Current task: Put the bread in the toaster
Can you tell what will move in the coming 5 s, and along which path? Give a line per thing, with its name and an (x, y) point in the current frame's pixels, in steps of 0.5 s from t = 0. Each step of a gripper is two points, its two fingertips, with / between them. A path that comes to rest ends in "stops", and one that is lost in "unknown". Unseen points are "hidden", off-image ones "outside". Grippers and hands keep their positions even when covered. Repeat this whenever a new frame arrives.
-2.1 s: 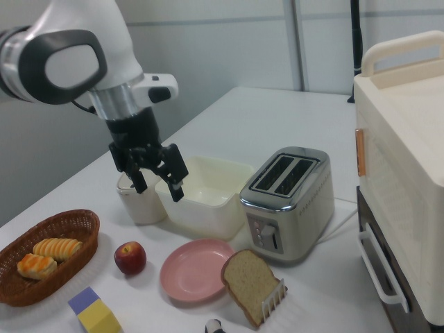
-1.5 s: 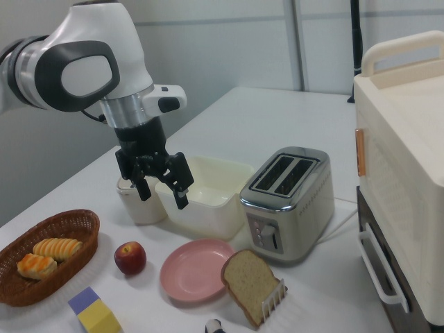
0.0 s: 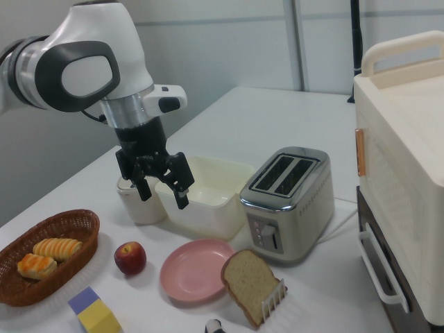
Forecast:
slice of bread: (253, 287) (253, 287) (253, 287) (253, 287) (253, 287) (253, 287) (253, 287) (255, 288) (260, 289) (261, 287) (267, 261)
gripper: (184, 206)/(150, 199) (187, 207)/(153, 200) (218, 213)/(184, 207) (241, 240)/(208, 232) (247, 261)/(214, 252) (255, 270)/(223, 261) (256, 270)/(223, 262) (255, 271)/(223, 263) (247, 273)/(233, 269) (243, 270)/(240, 269) (248, 255)/(245, 254)

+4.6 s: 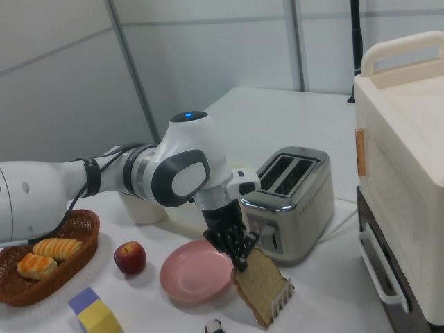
slice of bread: (262, 287) (269, 253) (277, 220) (283, 188) (277, 176) (270, 164) (263, 153) (259, 153) (255, 154) (261, 162) (267, 170)
gripper: (244, 268)/(241, 268) (249, 250)/(246, 249) (251, 217)/(248, 217) (265, 177)/(262, 176) (252, 150)/(249, 150) (234, 152)/(231, 152) (247, 146)/(244, 146) (242, 144)/(239, 144) (240, 148)/(237, 148) (244, 154)/(235, 154) (252, 152)/(226, 152)

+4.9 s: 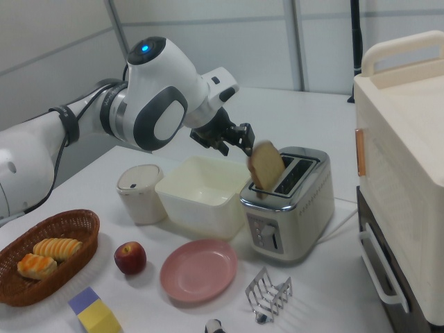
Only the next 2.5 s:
slice of bread: (266, 169) (270, 174) (273, 178) stops
gripper: (250, 153)/(229, 153) (251, 149)/(218, 148) (246, 154)/(210, 156) (228, 174)/(191, 173) (214, 179)/(176, 175) (196, 174)/(160, 165)

